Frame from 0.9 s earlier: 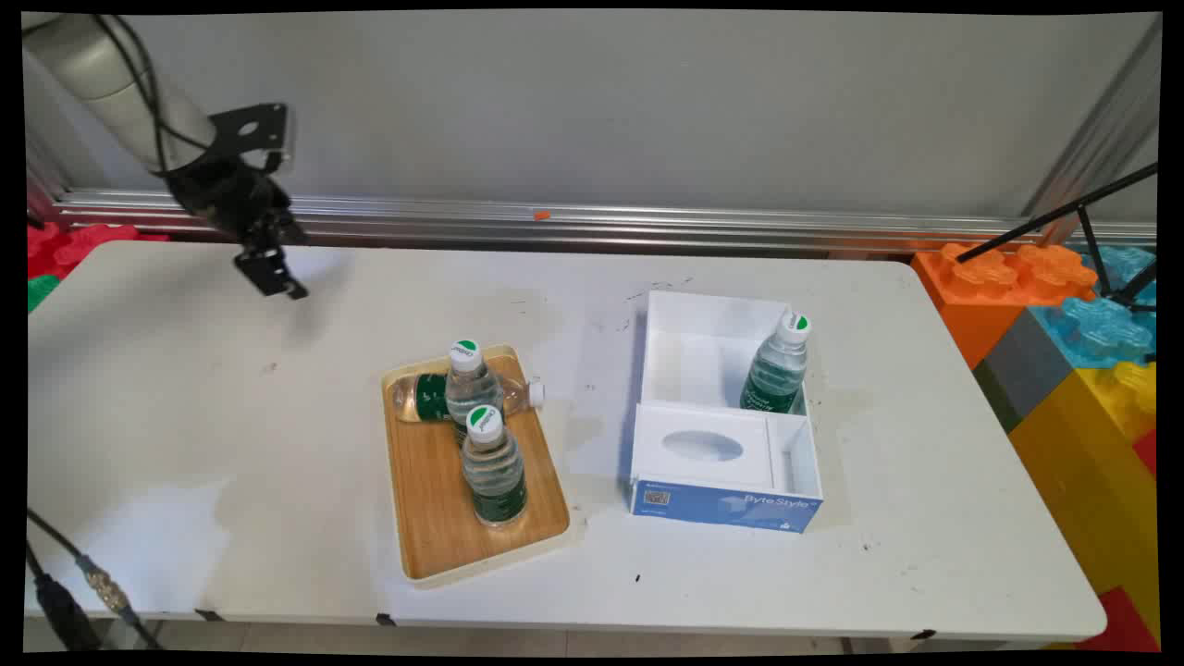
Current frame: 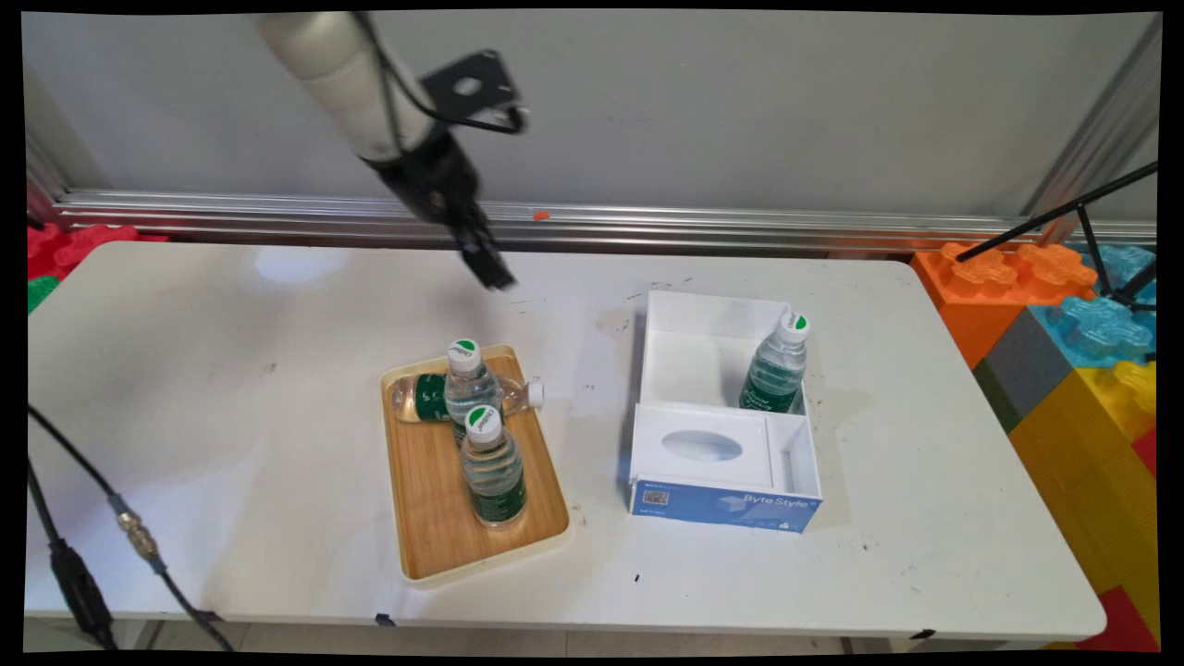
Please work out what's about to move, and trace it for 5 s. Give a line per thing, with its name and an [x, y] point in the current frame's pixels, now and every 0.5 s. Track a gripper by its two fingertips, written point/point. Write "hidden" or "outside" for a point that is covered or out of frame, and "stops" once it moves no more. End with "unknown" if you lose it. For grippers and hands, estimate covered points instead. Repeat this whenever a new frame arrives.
water bottle with green label: [775, 370] [775, 370] [775, 370] [775, 370] [773, 370] [775, 361] [794, 290] [775, 208] [625, 187] [527, 262] [428, 337]
black robot gripper: [496, 287]/[509, 281] [615, 328]/[621, 310] [735, 368]/[734, 338] [796, 391]/[789, 356] [797, 398]/[788, 368] [797, 387]/[790, 361] [825, 307]/[814, 281] [809, 223]/[795, 195] [646, 207]/[646, 179] [539, 282]/[547, 247] [433, 357]/[449, 314]

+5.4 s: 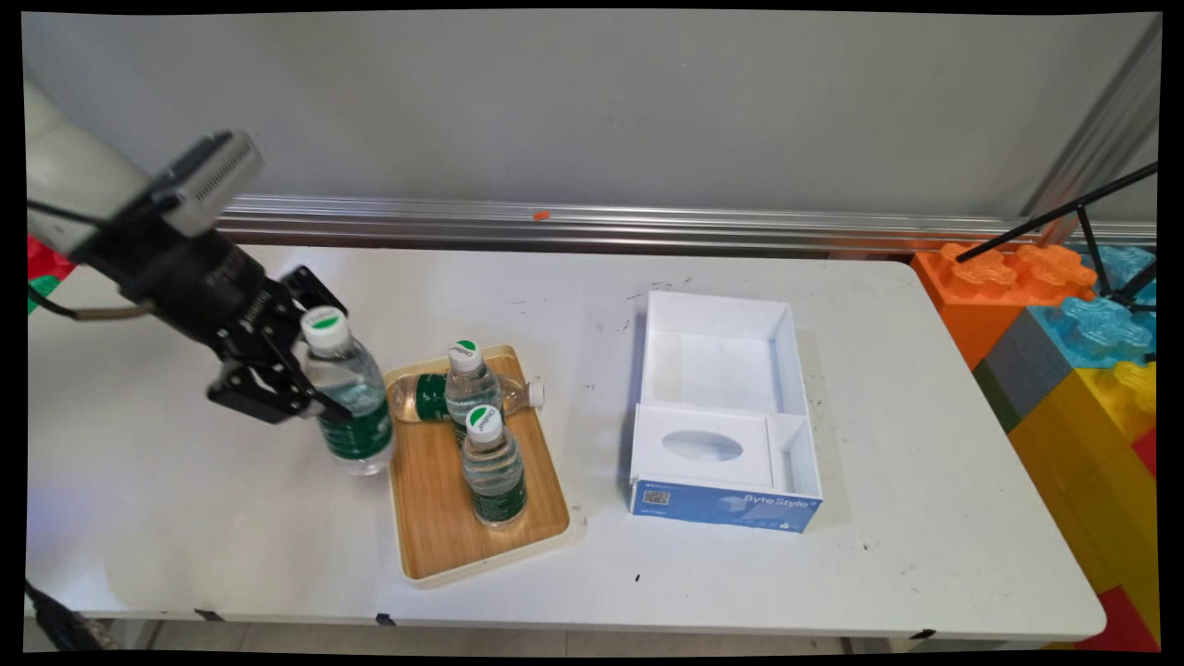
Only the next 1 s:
water bottle with green label: [350, 398] [395, 423] [413, 446]
black robot gripper: [348, 416]/[370, 368] [390, 442]/[410, 393] [409, 466]/[433, 411]

